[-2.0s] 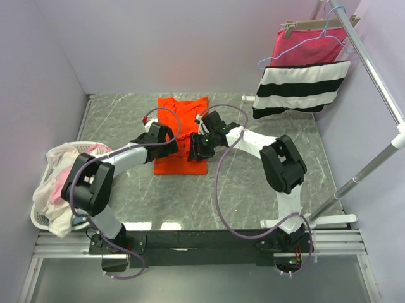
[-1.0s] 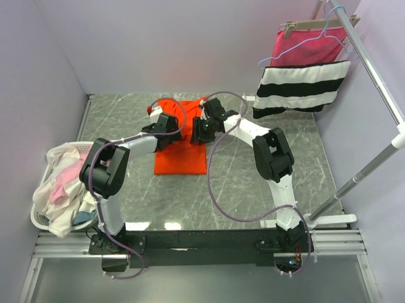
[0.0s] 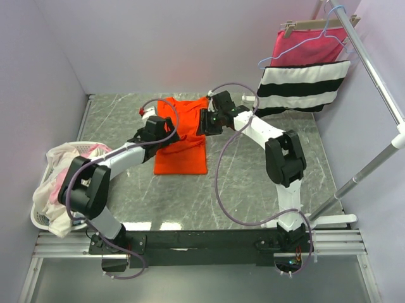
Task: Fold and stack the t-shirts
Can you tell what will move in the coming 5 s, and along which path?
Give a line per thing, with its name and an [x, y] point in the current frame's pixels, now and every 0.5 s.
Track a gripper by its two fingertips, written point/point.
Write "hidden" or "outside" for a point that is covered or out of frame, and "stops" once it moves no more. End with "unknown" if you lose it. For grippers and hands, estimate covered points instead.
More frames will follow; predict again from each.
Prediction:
robot's left gripper: [158, 142]/[177, 135] [165, 148]/[183, 142] [164, 148]/[183, 141] [162, 160]/[181, 154] [164, 155]/[183, 148] [164, 151]/[182, 145] [158, 144]/[177, 137] [154, 135]/[171, 127] [154, 141]/[171, 132] [158, 145]/[175, 137] [159, 146]/[176, 138]
robot's right gripper: [197, 134]/[205, 135] [201, 140]/[209, 140] [201, 141]/[209, 141] [201, 142]/[209, 142] [201, 143]/[209, 143] [201, 143]/[209, 143] [201, 143]/[209, 143] [201, 145]/[209, 145] stops

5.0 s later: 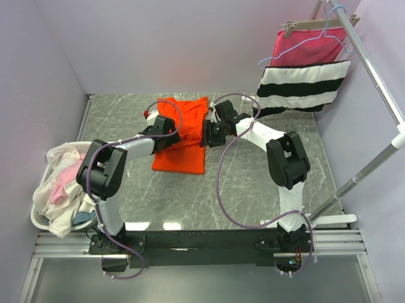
robot's left gripper: [159, 146]/[176, 139] [162, 139]/[177, 132] [158, 140]/[175, 131] [148, 139]/[164, 128] [159, 138]/[175, 129] [168, 140]/[184, 131] [168, 127]/[184, 119] [160, 126]/[177, 117] [162, 139]/[179, 131] [166, 135]/[183, 127] [168, 136]/[184, 128]
robot's right gripper: [201, 146]/[209, 146] [201, 146]/[209, 146] [201, 146]/[209, 146] [201, 146]/[209, 146] [190, 143]/[198, 143] [189, 144]/[197, 144] stops

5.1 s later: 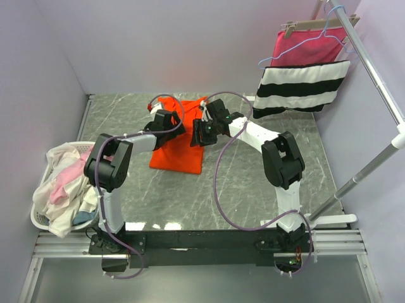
orange t-shirt: [180, 135] [180, 135] [180, 135] [180, 135] [182, 138] [188, 151] [189, 158] [189, 158] [189, 161] [190, 163] [189, 151]
robot's left gripper: [166, 136]/[183, 128] [150, 128]/[167, 119] [142, 164]/[160, 155] [147, 165]/[162, 157] [160, 166]/[160, 166] [169, 191]/[169, 191] [161, 197]/[176, 188] [165, 197]/[177, 191] [170, 198]/[170, 198] [167, 200]/[167, 200] [170, 171]/[170, 171]
robot's right gripper: [191, 145]/[200, 145] [199, 152]/[208, 152] [199, 162]/[207, 162] [192, 166]/[200, 167] [198, 169]/[198, 169] [216, 186]/[216, 186] [219, 190]/[229, 190] [210, 191]/[219, 193] [211, 194]/[211, 194] [216, 199]/[216, 199] [209, 166]/[209, 166]

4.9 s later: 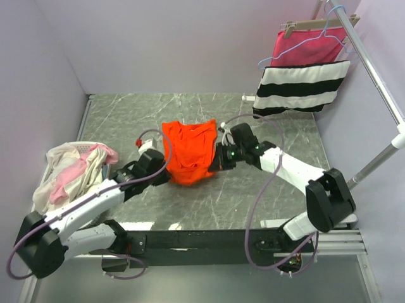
orange t-shirt: [189, 152] [189, 145] [190, 139] [187, 130] [187, 128] [187, 128] [187, 128] [192, 141] [195, 160] stops
robot's left gripper: [170, 175]/[170, 175] [167, 139]/[167, 139] [172, 123]/[172, 123] [156, 119]/[166, 115] [153, 114]/[170, 106] [153, 144]/[170, 136] [164, 142]/[175, 137] [171, 153]/[171, 153] [163, 178]/[174, 174] [168, 156]/[184, 151] [181, 143]/[195, 139]
robot's right gripper: [209, 170]/[209, 170] [208, 137]/[208, 137] [205, 123]/[205, 123] [204, 106]/[214, 107] [203, 110]/[214, 112] [205, 132]/[217, 133] [202, 136]/[209, 137] [210, 153]/[210, 153] [215, 177]/[225, 178] [209, 148]/[218, 148] [202, 146]/[211, 147]

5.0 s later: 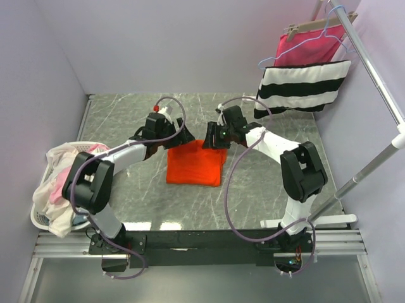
robot's left gripper: [180, 143]/[194, 139] [184, 140]/[198, 137] [176, 142]/[191, 138] [169, 135]/[186, 131] [166, 141]/[183, 137] [169, 148]/[185, 144] [172, 152]/[187, 147] stops
robot's right gripper: [203, 147]/[212, 148] [206, 146]/[214, 148] [207, 142]/[216, 144] [214, 143]/[225, 145] [216, 147]/[229, 148] [212, 151]/[223, 153] [208, 157]/[208, 157] [212, 153]/[212, 153] [215, 148]/[223, 151] [211, 154]/[219, 158] [204, 153]/[204, 153]

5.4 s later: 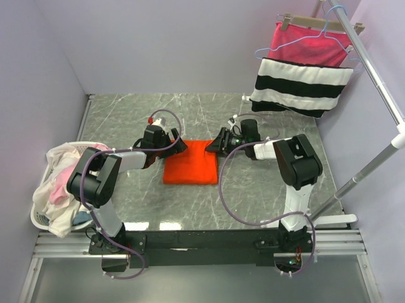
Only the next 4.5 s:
orange t-shirt: [190, 162] [191, 162] [191, 163] [191, 164] [189, 164] [188, 164] [189, 164] [189, 164] [183, 153] [174, 133]
robot's left gripper: [172, 152]/[187, 147] [166, 156]/[182, 150] [161, 160]/[179, 154] [163, 158]/[180, 152] [165, 156]/[181, 150] [165, 154]/[182, 148] [156, 156]/[174, 150] [162, 159]/[178, 154] [183, 159]/[185, 158] [174, 131]/[174, 131]
robot's right gripper: [206, 149]/[210, 152] [219, 151]/[228, 154] [218, 151]/[227, 154] [209, 141]/[217, 143] [202, 150]/[208, 152] [204, 155]/[205, 156] [210, 147]/[218, 148] [212, 152]/[220, 153] stops

